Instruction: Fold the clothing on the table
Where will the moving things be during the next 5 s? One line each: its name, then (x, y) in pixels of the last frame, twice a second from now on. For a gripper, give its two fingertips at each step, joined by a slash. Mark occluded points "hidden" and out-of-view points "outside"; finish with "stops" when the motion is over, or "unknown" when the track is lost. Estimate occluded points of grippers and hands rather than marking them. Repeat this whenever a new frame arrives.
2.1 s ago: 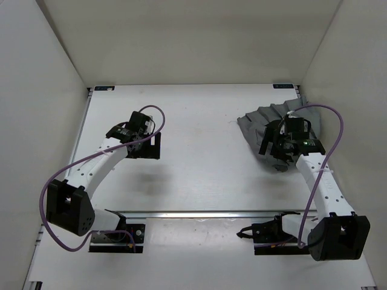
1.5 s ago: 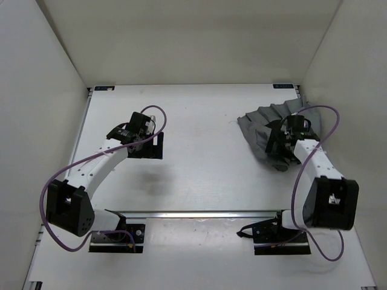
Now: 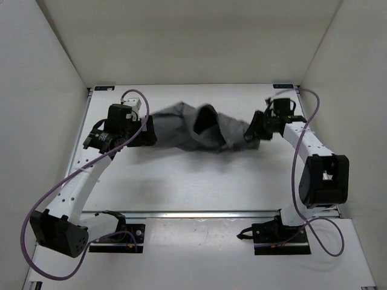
grey pleated skirt: (201, 129) (209, 135) (209, 135) (209, 135) (209, 135) (210, 135) (205, 139) (212, 153) (216, 144) (218, 113) (211, 124)
robot's left gripper: (136, 138)/(158, 136) (161, 149)/(180, 149) (192, 144)/(210, 144) (201, 135)/(208, 135) (197, 138)/(197, 138) (192, 142)/(192, 142) (175, 141)/(175, 141) (165, 127)/(165, 127) (176, 117)/(176, 117) (174, 70)/(174, 70) (167, 122)/(167, 122)
robot's right gripper: (245, 135)/(251, 137) (241, 141)/(257, 142) (236, 159)/(253, 156) (234, 156)/(251, 153) (228, 161)/(245, 156) (239, 149)/(240, 149) (244, 129)/(245, 129) (246, 125)/(247, 125) (240, 116)/(240, 116) (245, 63)/(245, 63) (249, 126)/(249, 126)

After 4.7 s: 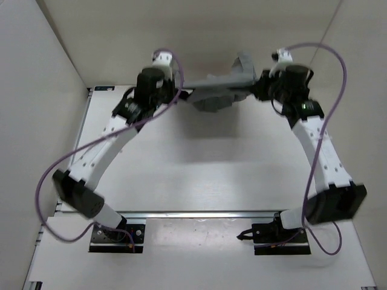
grey pleated skirt: (219, 88) (204, 153) (203, 152) (202, 150) (201, 149) (201, 152) (200, 155) stops
robot's left gripper: (176, 89)/(176, 89) (152, 92)/(153, 92) (155, 127)/(173, 126) (152, 133)/(170, 133) (153, 150)/(160, 149) (156, 159)/(156, 159) (151, 163)/(151, 163) (161, 124)/(178, 123) (170, 117)/(184, 116) (170, 120)/(183, 119) (176, 123)/(185, 122)
robot's right gripper: (253, 89)/(253, 89) (249, 97)/(249, 97) (230, 121)/(246, 123) (242, 138)/(259, 139) (248, 150)/(251, 150) (246, 157)/(246, 157) (237, 165)/(240, 165) (246, 119)/(260, 121) (226, 114)/(238, 114) (229, 115)/(240, 115) (229, 117)/(235, 118)

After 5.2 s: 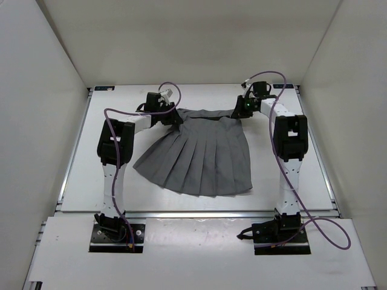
grey pleated skirt: (200, 155) (201, 151) (209, 129) (216, 107) (213, 116) (196, 165) (193, 166) (190, 169) (187, 172) (190, 169) (195, 162)
robot's left gripper: (179, 123)/(182, 123) (179, 122)/(179, 122) (174, 123)/(174, 123) (182, 83)/(182, 83) (171, 137)/(171, 137) (167, 151)/(167, 151) (161, 155)/(161, 155) (139, 156)/(158, 150) (148, 164)/(156, 163) (151, 177)/(151, 177) (159, 166)/(159, 166)
robot's right gripper: (231, 118)/(232, 118) (236, 111)/(236, 111) (235, 110)/(235, 110) (248, 72)/(248, 72) (245, 139)/(245, 139) (233, 145)/(233, 145) (225, 145)/(225, 145) (230, 137)/(245, 137) (231, 166)/(247, 164) (224, 171)/(239, 167) (236, 165)/(236, 165)

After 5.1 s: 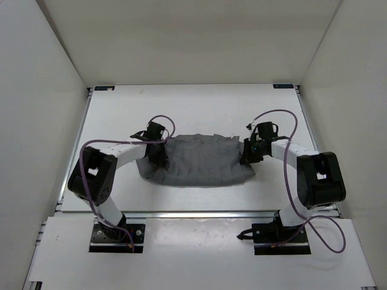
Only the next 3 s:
grey pleated skirt: (197, 161) (205, 145) (202, 144) (197, 146) (194, 147) stops
robot's left gripper: (164, 162)/(164, 162) (191, 153)/(191, 153) (195, 152)/(195, 152) (191, 153)/(194, 151) (167, 129)/(174, 123) (183, 142)/(185, 141) (169, 160)/(177, 158)
robot's right gripper: (242, 162)/(242, 162) (235, 129)/(235, 129) (195, 136)/(195, 136) (189, 147)/(196, 145) (208, 117)/(210, 116) (203, 150)/(203, 150) (209, 128)/(213, 128)

